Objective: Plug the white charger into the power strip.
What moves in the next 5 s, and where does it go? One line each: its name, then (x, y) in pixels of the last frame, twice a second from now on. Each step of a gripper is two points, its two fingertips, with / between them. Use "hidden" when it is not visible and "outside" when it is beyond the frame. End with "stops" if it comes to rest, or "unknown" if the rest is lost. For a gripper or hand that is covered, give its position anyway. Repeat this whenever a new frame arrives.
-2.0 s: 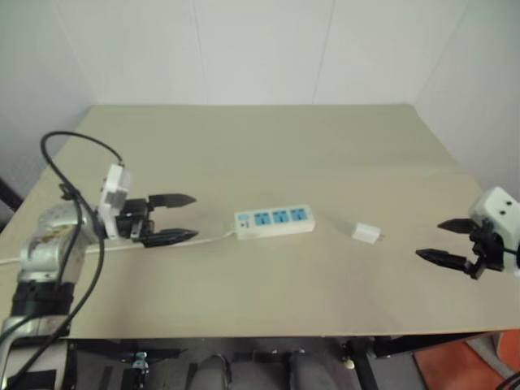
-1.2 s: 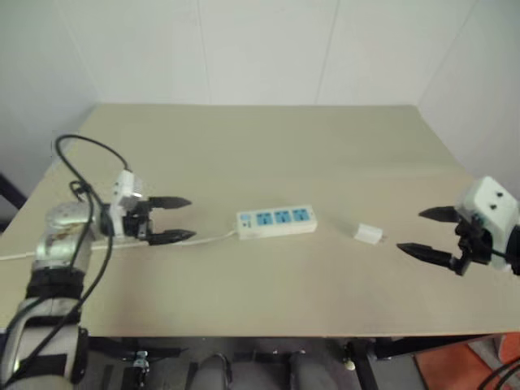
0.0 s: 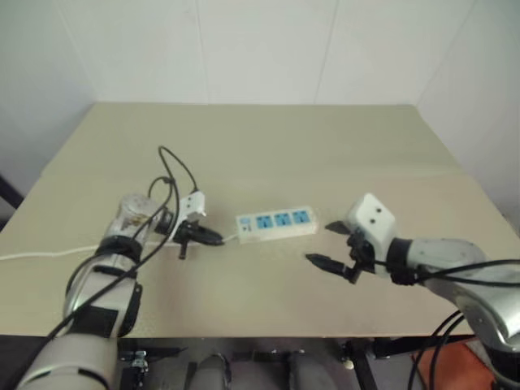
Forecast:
white power strip with blue sockets: (277, 224) (272, 228) (269, 234) (274, 236) (275, 236) (275, 236) (275, 236) (281, 244) (289, 253) (295, 260) (298, 261)
left gripper: (223, 238)/(224, 243) (220, 246)/(223, 251) (212, 235)/(219, 258) (215, 223)/(227, 250) (231, 227)/(244, 257) (242, 227)/(251, 258) (246, 227)/(256, 255) (249, 232)/(257, 261) (255, 237)/(259, 266) (259, 241)/(262, 270) (264, 242)/(266, 272)
right gripper: (324, 227)/(305, 255) (314, 235)/(295, 262) (331, 220)/(309, 245) (337, 219)/(313, 240) (340, 217)/(316, 237) (347, 223)/(320, 241) (353, 223)/(324, 239) (359, 223)/(339, 242) (366, 219)/(354, 242) (369, 220)/(363, 244) (374, 226)/(366, 246)

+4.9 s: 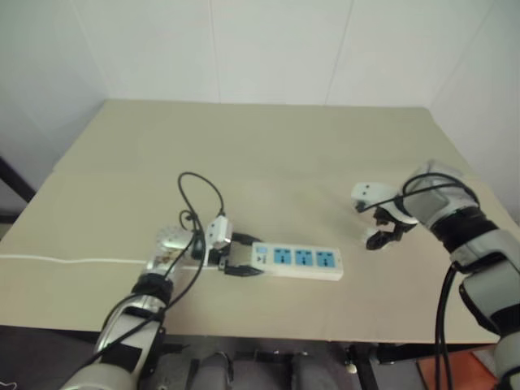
white charger: (375, 238) (375, 237) (357, 212) (309, 215) (287, 230) (283, 237) (282, 241) (281, 245) (283, 248) (285, 251) (287, 253)
left gripper: (262, 241)/(265, 271) (268, 243)/(270, 272) (266, 244)/(268, 273) (266, 245)/(268, 275) (261, 246)/(265, 277) (260, 248)/(263, 279) (260, 248)/(263, 279) (260, 248)/(263, 279) (261, 249)/(265, 280) stops
right gripper: (375, 225)/(366, 247) (369, 228)/(362, 244) (349, 203)/(342, 218) (302, 204)/(294, 217) (283, 217)/(275, 230) (278, 224)/(270, 237) (277, 228)/(270, 242) (275, 232)/(269, 247) (277, 236)/(271, 251) (279, 239)/(274, 255) (280, 242)/(275, 258)

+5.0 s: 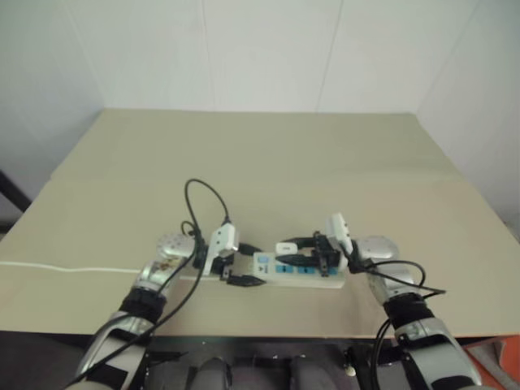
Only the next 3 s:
left gripper: (263, 251)/(266, 282) (262, 251)/(265, 282) (258, 250)/(262, 281) (251, 241)/(249, 278) (235, 230)/(231, 267) (234, 235)/(227, 270) (231, 238)/(223, 271)
right gripper: (280, 242)/(275, 258) (279, 241)/(273, 257) (296, 235)/(292, 262) (319, 238)/(314, 268) (358, 232)/(352, 266) (377, 225)/(370, 262) (385, 221)/(376, 259)

